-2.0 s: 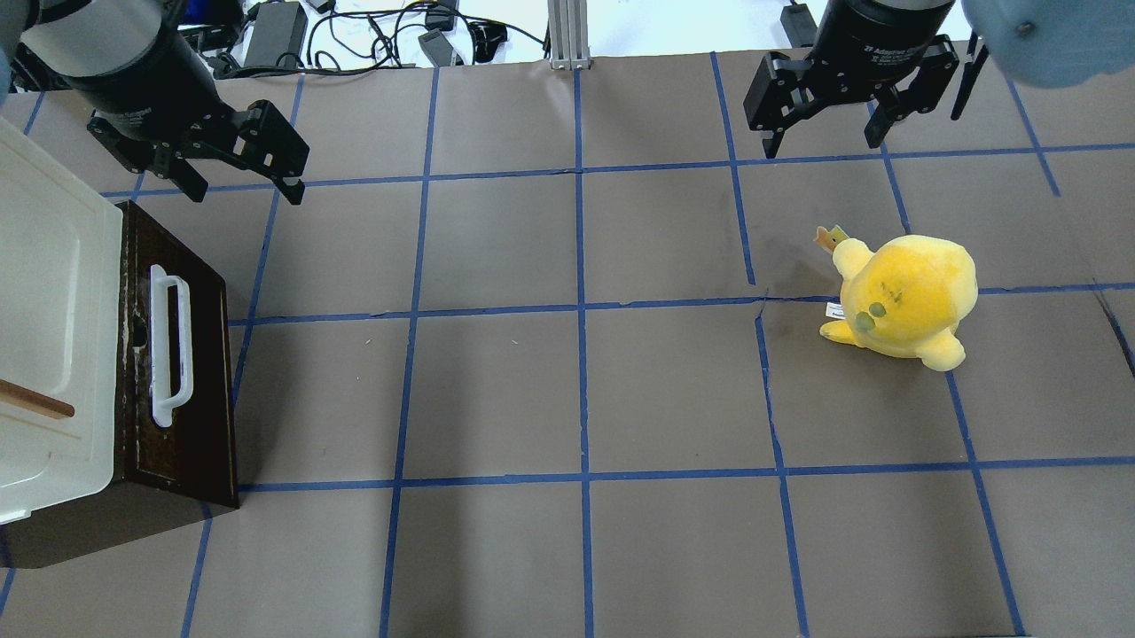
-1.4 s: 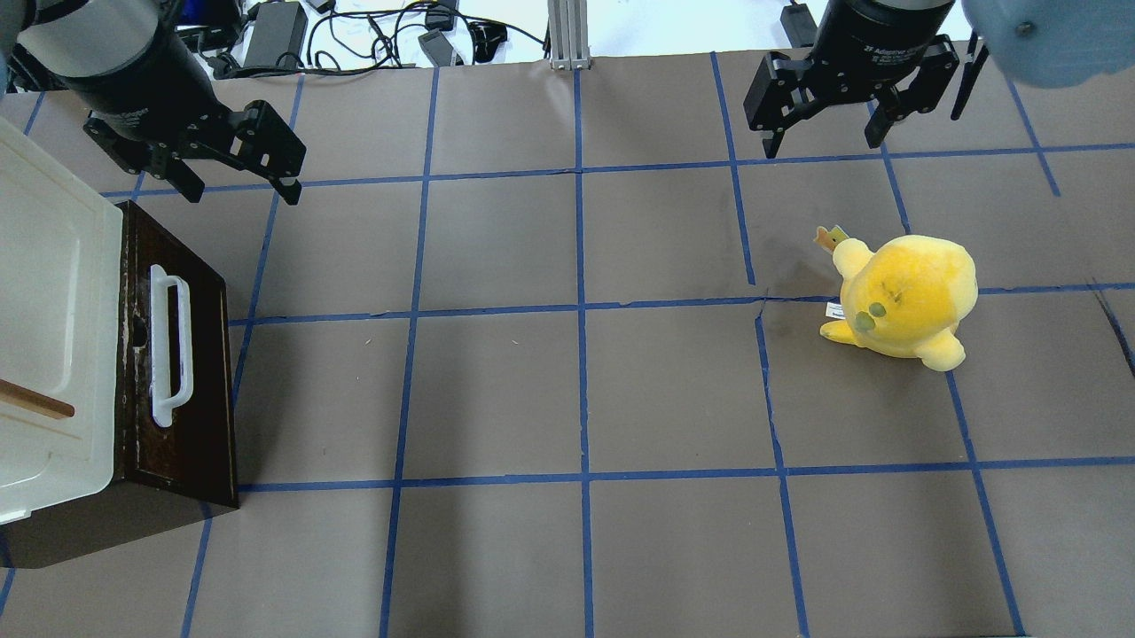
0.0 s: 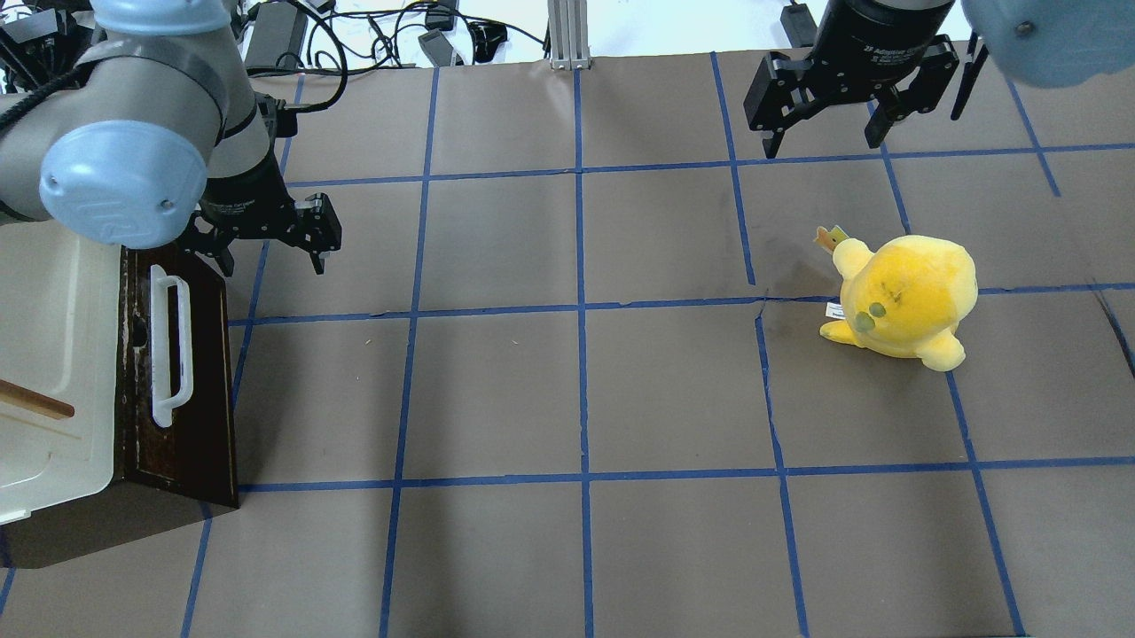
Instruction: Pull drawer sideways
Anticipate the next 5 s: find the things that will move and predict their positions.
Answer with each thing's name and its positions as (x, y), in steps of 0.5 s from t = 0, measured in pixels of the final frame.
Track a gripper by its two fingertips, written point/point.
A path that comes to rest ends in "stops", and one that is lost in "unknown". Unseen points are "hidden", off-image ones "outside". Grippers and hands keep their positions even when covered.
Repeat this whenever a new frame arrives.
robot's left gripper: (235, 270)/(319, 267) (227, 285)/(309, 286) (220, 299)/(300, 297) (203, 304)/(282, 304) (195, 304)/(273, 305) (190, 303)/(267, 306) (181, 291)/(257, 301) (171, 295)/(245, 308) (173, 316)/(244, 327) (176, 319)/(232, 328) (178, 325)/(227, 333)

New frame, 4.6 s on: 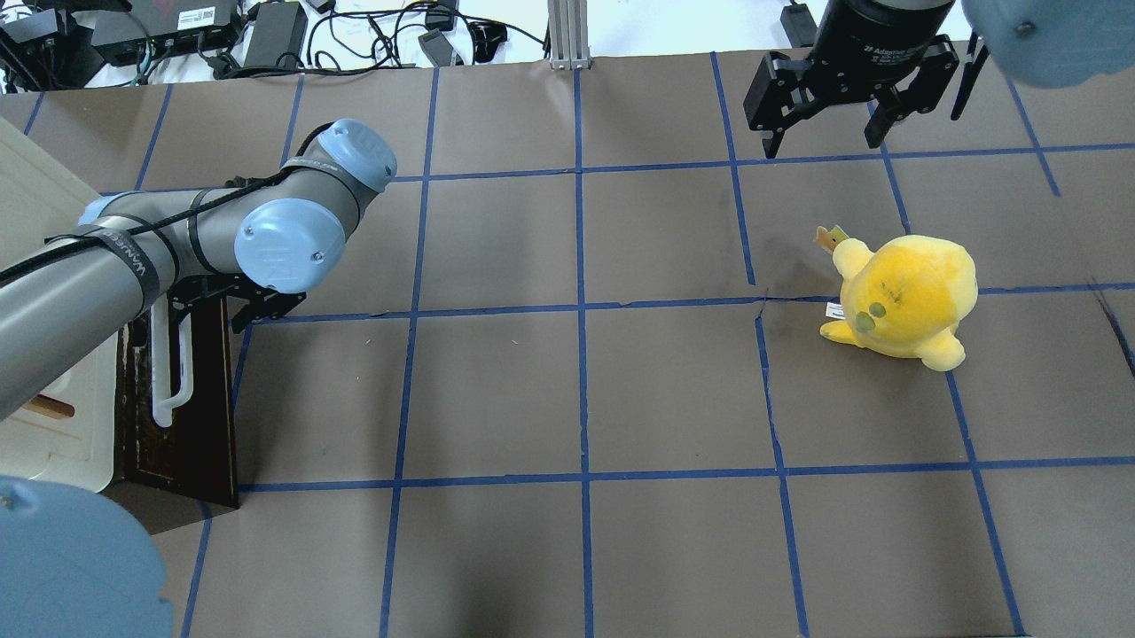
robot's left gripper: (177, 321)/(231, 329) (177, 326)/(225, 334) (170, 327)/(219, 336) (167, 331)/(208, 338) (171, 333)/(200, 338) (172, 334)/(198, 338) (173, 334)/(196, 338) (178, 334)/(192, 337) (176, 332)/(190, 335) (179, 331)/(193, 334) (186, 325)/(200, 328)

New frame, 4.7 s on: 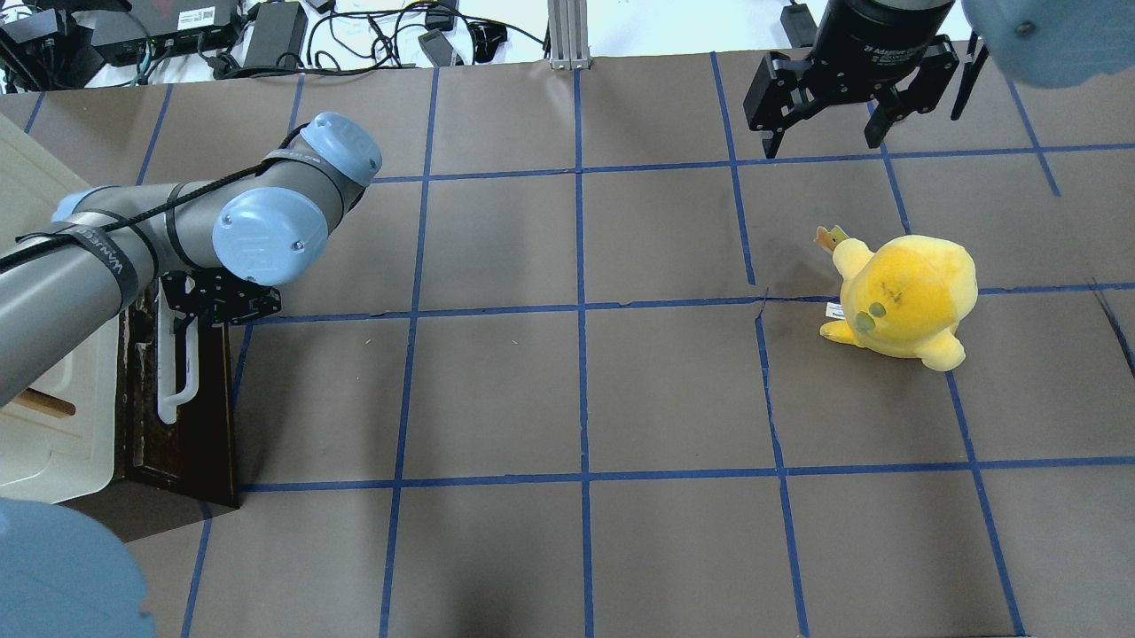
wooden drawer with white handle: (101, 353) (112, 351) (122, 348) (133, 346) (144, 345) (156, 343) (170, 341) (184, 340) (196, 338) (208, 337) (211, 339)
robot's left gripper: (182, 329)/(195, 332) (189, 322)/(202, 325) (201, 320)/(214, 324) (210, 317)/(224, 320) (221, 315)/(234, 319) (235, 310)/(247, 314) (248, 306)/(261, 309) (266, 303)/(278, 307) (280, 299)/(292, 303) (289, 300)/(301, 303) (266, 278)/(320, 293)

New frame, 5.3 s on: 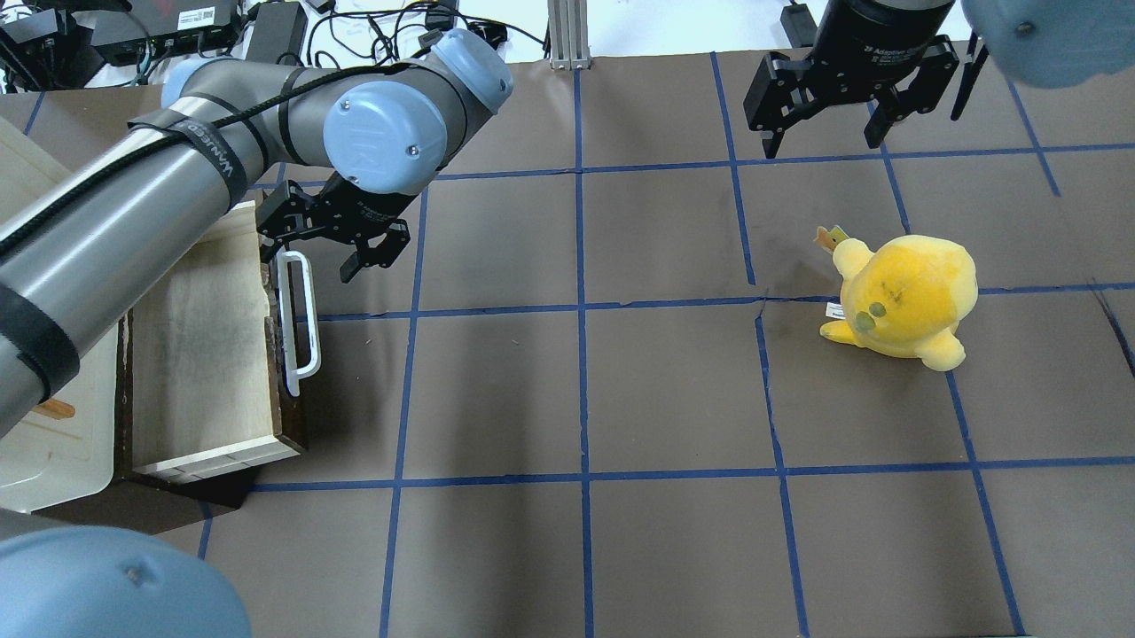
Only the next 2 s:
robot's left gripper: (265, 260)/(338, 277) (280, 232)/(366, 241) (272, 177)/(367, 180) (234, 158)/(331, 158) (226, 178)/(318, 180)

